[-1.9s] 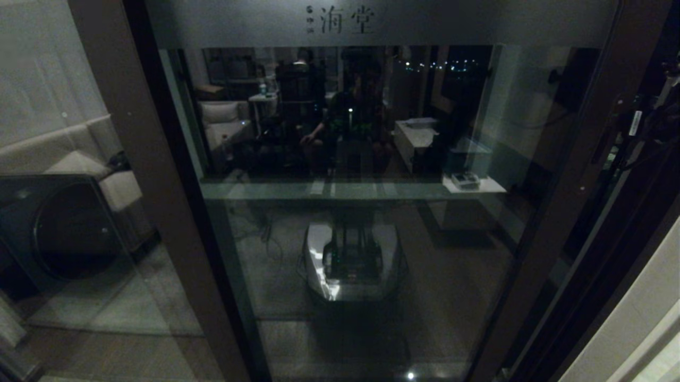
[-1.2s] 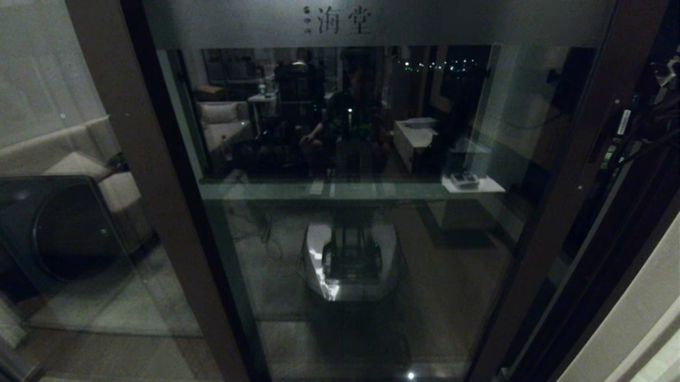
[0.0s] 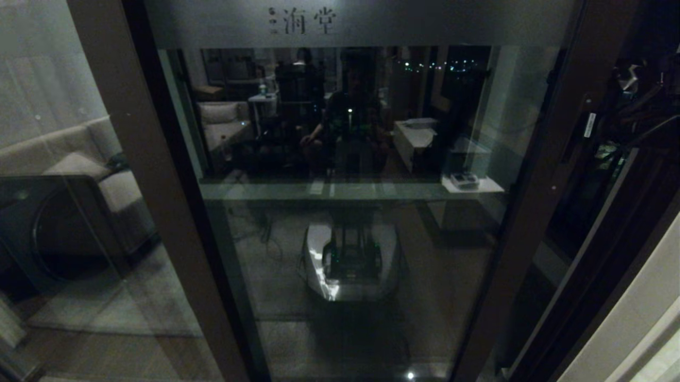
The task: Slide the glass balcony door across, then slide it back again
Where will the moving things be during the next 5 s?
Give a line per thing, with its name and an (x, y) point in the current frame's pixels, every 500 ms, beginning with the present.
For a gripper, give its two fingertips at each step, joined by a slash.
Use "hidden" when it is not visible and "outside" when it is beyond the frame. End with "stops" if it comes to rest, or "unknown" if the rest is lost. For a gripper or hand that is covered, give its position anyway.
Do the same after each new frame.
sliding glass door: (352, 175) (341, 175) (340, 175) (338, 175) (334, 175) (328, 175) (315, 175) (303, 175) (299, 175) (291, 175) (278, 175)
right gripper: (576, 124)/(576, 129) (565, 126)/(565, 131) (566, 125)/(566, 131) (567, 123)/(567, 129) (562, 124)/(562, 129) (556, 124)/(556, 129) (542, 123)/(542, 129) (530, 124)/(530, 130) (525, 126)/(525, 132) (517, 126)/(517, 132) (501, 127)/(501, 132)

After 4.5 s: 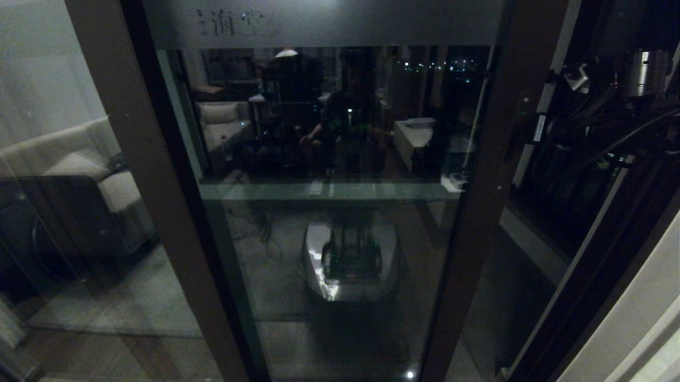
sliding glass door: (292, 175) (279, 175) (269, 175) (261, 175) (251, 175) (238, 175) (226, 175) (215, 175) (202, 175) (194, 175) (186, 175)
right gripper: (518, 126)/(518, 132) (503, 127)/(503, 132) (490, 129)/(490, 134) (481, 131)/(481, 137) (470, 134)/(470, 139) (455, 136)/(455, 142) (442, 138)/(442, 143) (428, 140)/(428, 145) (412, 144)/(412, 149) (399, 145)/(399, 151) (387, 149)/(387, 154)

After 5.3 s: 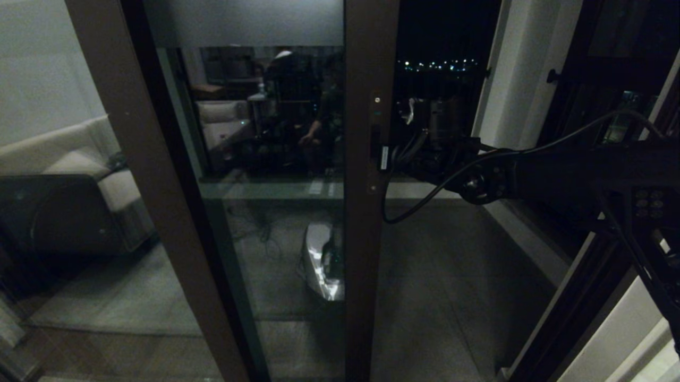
sliding glass door: (180, 175) (169, 175) (161, 175) stops
right gripper: (377, 154)/(377, 159) (362, 156)/(362, 161) (352, 160)/(352, 165) (398, 150)/(398, 156) (563, 147)/(563, 154) outside outside outside outside outside outside

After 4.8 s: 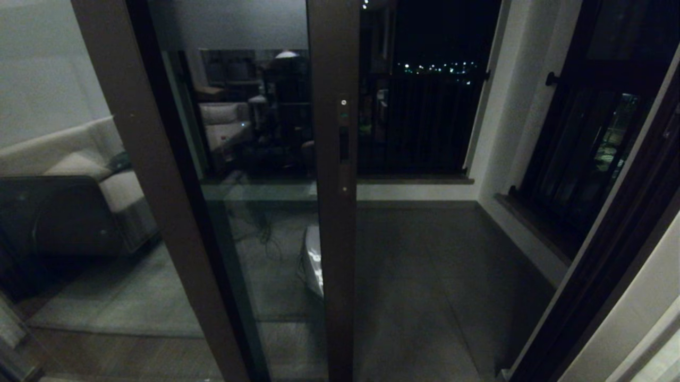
left gripper: outside outside (220, 103)/(220, 109) (374, 121)/(375, 127) (423, 138)/(426, 144) (448, 141)/(451, 145) (399, 148)/(402, 152) (381, 154)/(384, 158) (359, 153)/(362, 157) (351, 155)/(355, 159) (349, 157)/(352, 161)

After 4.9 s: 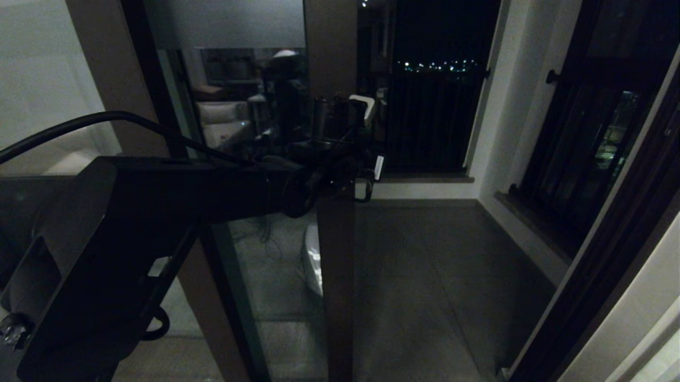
sliding glass door: (158, 175) (155, 175) (151, 175) (143, 175) (137, 175) (127, 175) (118, 175) (110, 175) (105, 175) (101, 175) (97, 175)
left gripper: (351, 157)/(354, 161) (345, 156)/(348, 160) (339, 155)/(342, 159) (328, 152)/(331, 156) (318, 152)/(321, 156) (301, 149)/(304, 153) (286, 145)/(289, 149) (273, 141)/(276, 145) (265, 139)/(268, 143) (258, 138)/(262, 142) (253, 137)/(256, 141)

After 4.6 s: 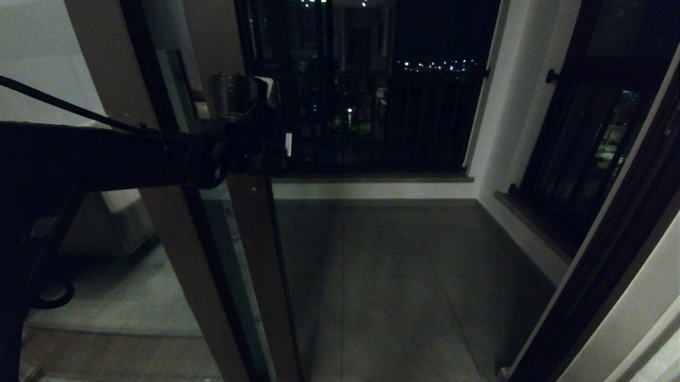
sliding glass door: (100, 175) (97, 175) (94, 175) (91, 175) (89, 175) (87, 175) stops
left gripper: (257, 138)/(260, 142) (252, 137)/(255, 141) (246, 136)/(249, 140) (241, 135)/(244, 139) (237, 134)/(241, 139) (234, 134)/(237, 138) (230, 133)/(233, 138) (225, 133)/(228, 137) (224, 129)/(227, 133) (209, 123)/(212, 128) (152, 130)/(155, 135)

